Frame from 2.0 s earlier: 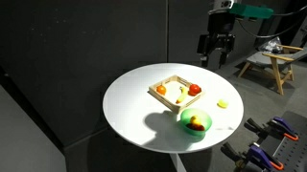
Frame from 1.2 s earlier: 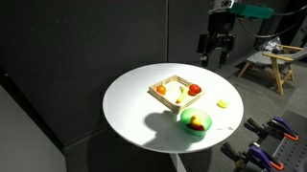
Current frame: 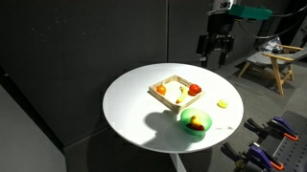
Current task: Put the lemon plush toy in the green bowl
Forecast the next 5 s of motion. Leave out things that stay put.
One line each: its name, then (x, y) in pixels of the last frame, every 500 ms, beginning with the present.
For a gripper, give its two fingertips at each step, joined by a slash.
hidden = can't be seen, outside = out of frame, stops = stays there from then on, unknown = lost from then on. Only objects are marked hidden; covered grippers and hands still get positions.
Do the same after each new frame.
gripper: (222, 65)/(205, 67) (214, 64)/(198, 65) (212, 59)/(199, 62) (214, 60)/(202, 64) (219, 63)/(207, 67) (221, 67)/(210, 71) (226, 68)/(215, 71) (227, 68)/(216, 72) (227, 68)/(216, 72) (228, 68)/(217, 72) (231, 71)/(220, 75)

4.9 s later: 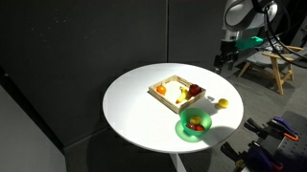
gripper: (230, 70)/(219, 74) (234, 74)/(223, 79) (237, 80)/(226, 84) (237, 85)/(226, 89) (236, 88)/(225, 93) (235, 92)/(224, 97) (233, 94)/(222, 99) (231, 96)/(221, 101) (231, 98)/(221, 103) (230, 100)/(222, 104) (228, 99)/(222, 102)

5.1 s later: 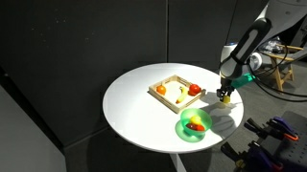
yellow lemon plush toy: (225, 99) (227, 92) (228, 84) (225, 82) (220, 84) (218, 89) (216, 93) (216, 95) (216, 95) (216, 96) (212, 99)
gripper: (228, 98)/(222, 101) (231, 91)/(224, 94) (231, 84)/(224, 87) (227, 81)/(221, 84) (222, 82)/(216, 86) (219, 86)/(214, 91) (217, 91)/(212, 96) (217, 92)/(213, 97) (217, 92)/(213, 97) (216, 93)/(212, 99) (213, 96)/(209, 102)

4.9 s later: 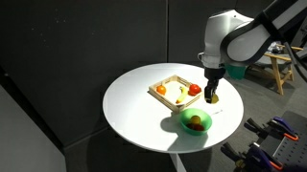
yellow lemon plush toy: (213, 99) (212, 103) (208, 110) (205, 118) (203, 121) stops
gripper: (213, 95)/(209, 102) (212, 100)/(209, 106) (207, 106)/(204, 113) (205, 109)/(202, 116) (206, 106)/(201, 118) (209, 106)/(203, 117) (215, 101)/(207, 112) (225, 95)/(214, 104) (234, 87)/(221, 94) (239, 78)/(226, 84) (241, 77)/(228, 84)

